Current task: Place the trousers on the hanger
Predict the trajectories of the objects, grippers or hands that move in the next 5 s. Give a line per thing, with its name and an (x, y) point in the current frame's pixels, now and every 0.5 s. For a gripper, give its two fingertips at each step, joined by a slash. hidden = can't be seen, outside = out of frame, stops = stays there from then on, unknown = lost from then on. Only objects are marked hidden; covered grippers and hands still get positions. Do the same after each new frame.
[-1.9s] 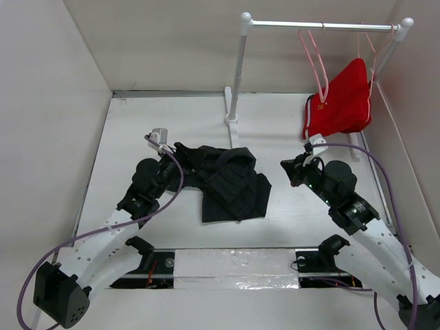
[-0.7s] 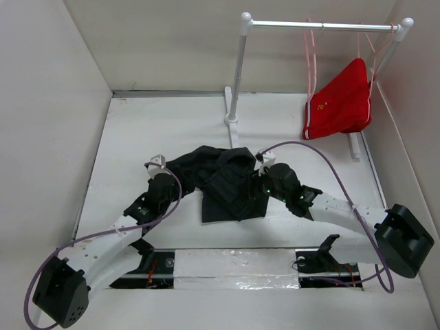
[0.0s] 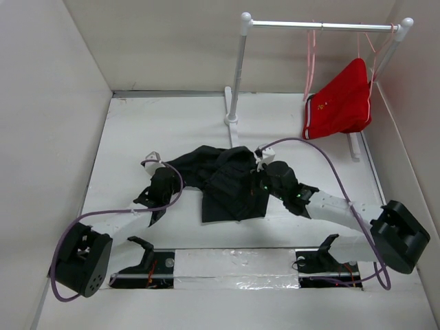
black trousers: (225, 181) (231, 180) (245, 185) (237, 177) (228, 160) (239, 159) (250, 156) (252, 155) (241, 158) (241, 167) (238, 170)
robot's left gripper: (179, 176)/(181, 175) (171, 165)/(177, 160) (172, 182)/(188, 172) (184, 159)/(186, 158) (110, 120)/(111, 118) (146, 123)/(158, 111) (208, 185)/(222, 184) (244, 196)/(250, 197) (185, 167)/(186, 166) (120, 184)/(123, 182) (120, 176)/(128, 170)
robot's right gripper: (242, 179)/(242, 179) (283, 157)/(283, 157) (301, 155)/(301, 155) (296, 155)/(296, 155) (298, 145)/(298, 145) (310, 145)/(310, 145) (319, 131)/(319, 131) (315, 132)/(315, 132) (326, 136)/(326, 136) (333, 141)/(335, 142) (277, 144)/(277, 144)

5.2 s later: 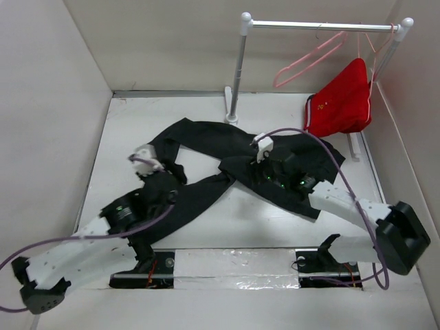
black trousers: (237, 171) (237, 171) (237, 171) (239, 178) (242, 188) (242, 188) (241, 186) (235, 182) stops
robot's left gripper: (166, 171)/(179, 166) (163, 196)/(180, 186) (172, 205)/(183, 198) (173, 172)/(174, 171) (158, 166)/(168, 155) (148, 164)/(154, 153) (148, 144)/(149, 142) (105, 87)/(106, 85) (108, 84)/(110, 83) (127, 92)/(134, 86) (122, 44)/(129, 39)
robot's right gripper: (245, 171)/(256, 163) (240, 180)/(247, 174) (248, 180)/(248, 180) (256, 199)/(256, 199) (254, 212)/(264, 202) (245, 187)/(245, 187) (239, 182)/(242, 179) (248, 179)/(252, 177) (247, 179)/(250, 177) (208, 176)/(211, 172) (162, 200)/(165, 189)

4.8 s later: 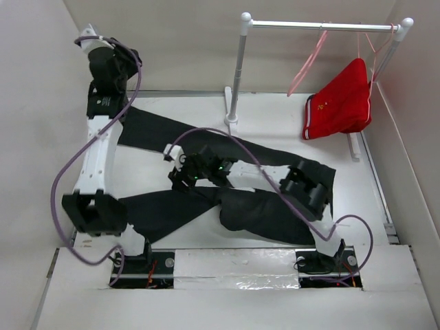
robot's left gripper: (129, 57)/(135, 52) (130, 60)/(136, 55) (130, 67)/(136, 63) (107, 80)/(114, 74) (129, 157)/(135, 150) (130, 181)/(135, 173) (124, 183)/(126, 180) (107, 140)/(108, 138) (125, 167)/(128, 161) (124, 180)/(127, 172) (124, 177)/(125, 175)
robot's right gripper: (172, 188)/(176, 178) (155, 202)/(155, 202) (166, 135)/(166, 135) (156, 214)/(163, 196) (203, 165)/(203, 165) (226, 170)/(226, 170) (228, 169)/(228, 169) (247, 161)/(247, 160) (252, 161)/(252, 161) stops

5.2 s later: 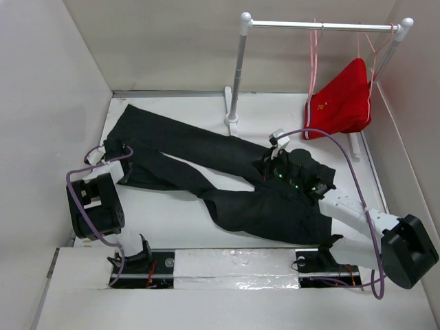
black trousers: (230, 174) (227, 175) (222, 176) (220, 177) (220, 177) (219, 177) (219, 177) (214, 166) (218, 161) stops
robot's left gripper: (124, 176)/(125, 175) (108, 135)/(109, 133) (94, 121)/(95, 119) (95, 151)/(96, 149) (114, 135)/(120, 127) (209, 153)/(210, 153) (223, 172)/(225, 172) (220, 168)/(223, 168) (203, 172)/(209, 171) (149, 182)/(155, 174) (118, 203)/(120, 194)
robot's right gripper: (250, 162)/(250, 162) (252, 161)/(252, 161) (265, 153)/(272, 151) (280, 150)/(291, 149) (293, 155)/(293, 155) (325, 166)/(339, 175) (325, 170)/(334, 178) (328, 147)/(328, 147) (331, 132)/(343, 145) (290, 161)/(290, 161) (265, 173)/(269, 172)

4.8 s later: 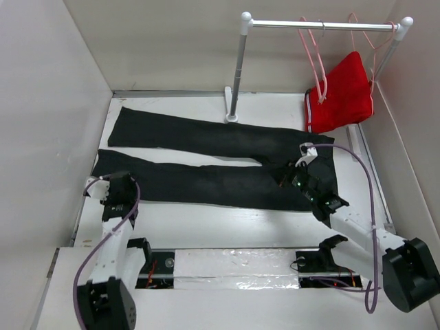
robot's left gripper: (125, 194)/(128, 185) (114, 200)/(116, 188) (116, 178)/(116, 176) (103, 182)/(109, 166) (104, 205)/(106, 190) (104, 210)/(105, 197) (103, 198)/(104, 196) (113, 149)/(114, 147) (137, 144)/(138, 142) (144, 152)/(146, 152) (135, 163)/(137, 163)
robot's right gripper: (269, 169)/(269, 169) (261, 175)/(268, 173) (258, 180)/(264, 177) (260, 177)/(266, 175) (258, 181)/(263, 179) (258, 179)/(264, 177) (262, 177)/(268, 174) (290, 181)/(290, 181) (311, 184)/(321, 191) (328, 180)/(332, 185) (312, 194)/(326, 207)

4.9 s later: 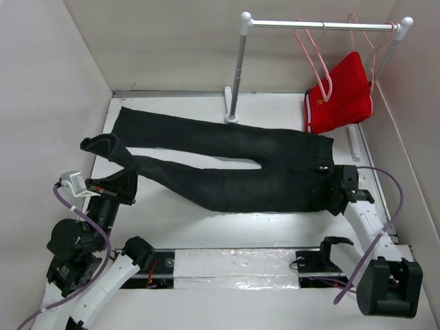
black trousers: (221, 160) (221, 161) (220, 162) (219, 162) (217, 163) (215, 160) (217, 154) (220, 150) (221, 146) (225, 143) (228, 142)
robot's left gripper: (137, 163)/(139, 163) (129, 164)/(131, 164) (122, 163)/(124, 163) (120, 164)/(122, 163) (106, 163)/(108, 162) (110, 148)/(112, 146) (104, 139)/(106, 137) (109, 128)/(110, 127) (114, 114)/(115, 113) (121, 99)/(122, 98) (123, 103)/(131, 100)
robot's right gripper: (315, 195)/(326, 207) (305, 207)/(312, 213) (311, 207)/(316, 213) (313, 202)/(313, 202) (329, 189)/(329, 189) (334, 168)/(334, 168) (322, 145)/(322, 145) (317, 138)/(317, 138) (315, 138)/(315, 138) (314, 137)/(314, 137) (312, 134)/(316, 136)

